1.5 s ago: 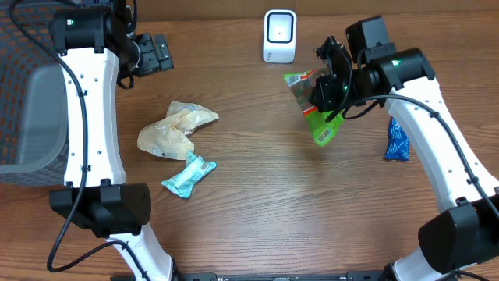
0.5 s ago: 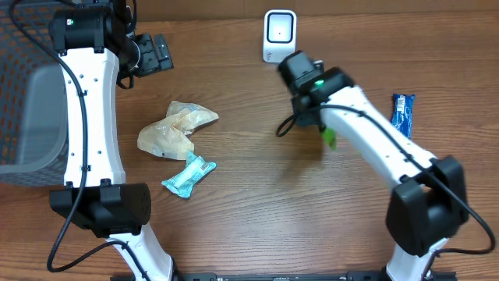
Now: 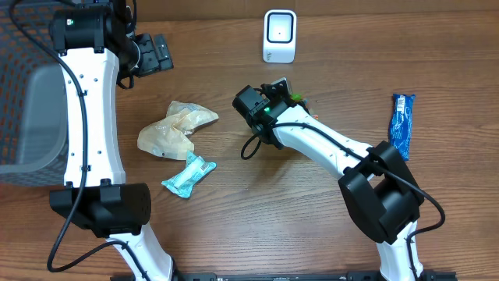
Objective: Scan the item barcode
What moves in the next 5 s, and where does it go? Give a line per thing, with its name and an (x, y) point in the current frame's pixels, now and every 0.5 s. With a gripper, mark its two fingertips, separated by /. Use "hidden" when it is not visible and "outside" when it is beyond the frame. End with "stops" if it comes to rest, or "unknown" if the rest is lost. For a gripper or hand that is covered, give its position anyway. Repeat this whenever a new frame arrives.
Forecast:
green Haribo candy bag: (292, 116) (287, 124) (282, 133) (281, 135) (271, 129) (266, 94) (267, 59) (268, 37) (270, 51) (288, 53) (351, 46)
robot's right gripper: (300, 120)/(304, 118) (266, 146)/(282, 138) (275, 108)/(295, 102) (267, 128)/(291, 121) (279, 123)/(280, 122) (276, 87)/(276, 87) (289, 38)/(289, 38) (279, 41)/(279, 41) (281, 44)/(281, 44) (289, 46)/(289, 46) (372, 39)/(372, 39)

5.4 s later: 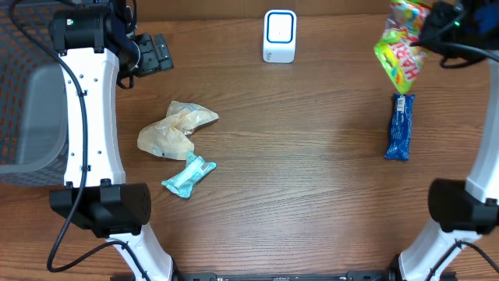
green Haribo candy bag: (403, 44) (451, 91) (441, 130) (438, 136) (434, 141) stops
robot's left gripper: (125, 78)/(166, 64) (125, 78)/(166, 64) (125, 78)/(166, 64) (125, 78)/(166, 64) (125, 78)/(165, 64) (125, 78)/(165, 64) (125, 78)/(166, 64) (125, 78)/(165, 64) (151, 95)/(174, 85) (169, 153)/(188, 148) (182, 181)/(198, 177)
robot's right gripper: (426, 43)/(426, 43) (472, 96)/(472, 97) (455, 133)/(457, 135) (441, 118)/(452, 131) (393, 93)/(410, 103) (308, 89)/(327, 92) (249, 123)/(269, 123) (247, 127)/(268, 126) (291, 106)/(313, 111) (298, 105)/(322, 110) (298, 105)/(322, 109)

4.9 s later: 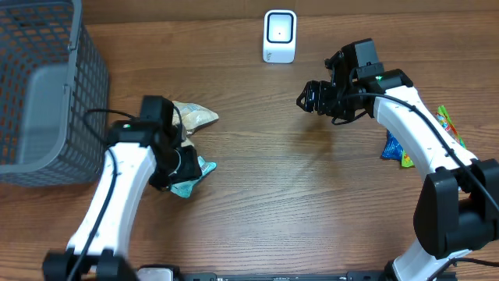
teal snack packet: (189, 175) (189, 175) (190, 176) (190, 176) (190, 176) (191, 175) (197, 170) (202, 162) (230, 98) (278, 87) (280, 108)
robot's left gripper: (180, 180)/(197, 175) (181, 179)/(194, 174) (188, 179)/(188, 178) (182, 152)/(189, 151) (175, 173)/(188, 173) (177, 185)/(198, 183) (192, 181)/(208, 179) (203, 177)/(204, 176) (230, 99)/(231, 100) (272, 96)/(273, 96) (270, 102)/(271, 102)
robot's right gripper: (298, 105)/(322, 109) (297, 105)/(323, 109) (297, 106)/(323, 109) (297, 106)/(323, 108) (296, 106)/(323, 108) (296, 106)/(323, 108) (296, 106)/(323, 108) (296, 106)/(323, 108) (308, 102)/(335, 106) (315, 101)/(341, 106) (315, 102)/(341, 108)

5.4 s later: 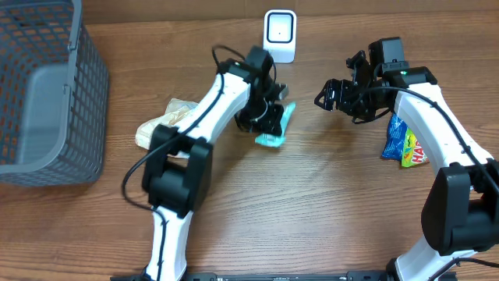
teal snack packet: (276, 125) (278, 128) (280, 132) (280, 134) (279, 134) (285, 133) (298, 135) (307, 137) stops
robot's left gripper: (275, 133)/(276, 133) (273, 137)/(283, 138) (261, 103)/(267, 103) (263, 94)/(268, 95) (268, 96)/(272, 97) (268, 96)/(272, 97) (261, 95)/(267, 96) (253, 93)/(260, 94) (253, 92)/(260, 94) (278, 99)/(284, 101) (292, 106)/(298, 108)
robot's right gripper: (315, 104)/(342, 110) (313, 108)/(339, 115) (310, 120)/(326, 127) (284, 137)/(296, 147) (265, 143)/(282, 153) (276, 148)/(277, 149) (306, 145)/(307, 145) (291, 149)/(309, 143) (322, 139)/(339, 149) (314, 152)/(325, 161) (315, 144)/(326, 154)

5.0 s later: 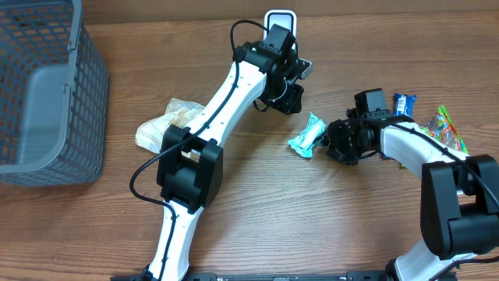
teal snack packet: (309, 136) (315, 134) (318, 134) (320, 135) (323, 136) (325, 137) (324, 141) (320, 145) (319, 147) (320, 148) (313, 151)
robot's left gripper: (292, 106)/(298, 108) (298, 106)/(304, 109) (311, 119)/(312, 119) (308, 125)/(309, 125) (313, 129)/(313, 129) (296, 123)/(296, 123) (263, 97)/(263, 97) (262, 96)/(263, 96) (261, 96)/(261, 95) (256, 94)/(260, 94) (252, 85)/(259, 84)
robot's right gripper: (315, 144)/(326, 154) (327, 132)/(341, 146) (330, 129)/(341, 138) (329, 129)/(341, 138) (325, 136)/(334, 144) (330, 140)/(330, 140) (323, 125)/(323, 125) (295, 140)/(295, 140) (281, 150)/(305, 142) (312, 143)/(336, 142) (294, 149)/(308, 139)

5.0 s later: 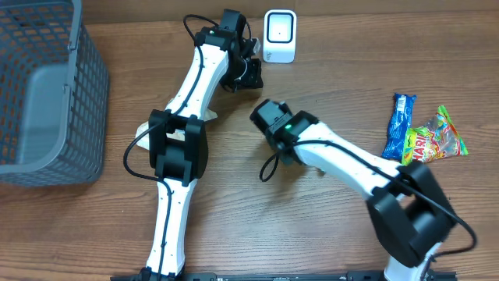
teal snack packet: (313, 151) (314, 150) (315, 150) (316, 150) (297, 109) (286, 37) (278, 37) (275, 31) (272, 25) (269, 21) (287, 36)
robot's left gripper: (252, 85)/(259, 84) (238, 81)/(245, 79) (239, 81)/(246, 80) (228, 83)/(254, 78) (224, 83)/(254, 78) (211, 91)/(242, 86) (205, 91)/(236, 85) stops
robot's right gripper: (294, 149)/(308, 139) (305, 160)/(319, 146) (318, 151)/(324, 146) (318, 147)/(322, 144) (295, 113)/(299, 113) (290, 34)/(291, 34) (281, 39)/(281, 40) (281, 33)/(281, 33) (269, 24)/(269, 25) (276, 23)/(276, 24) (281, 50)/(282, 51)

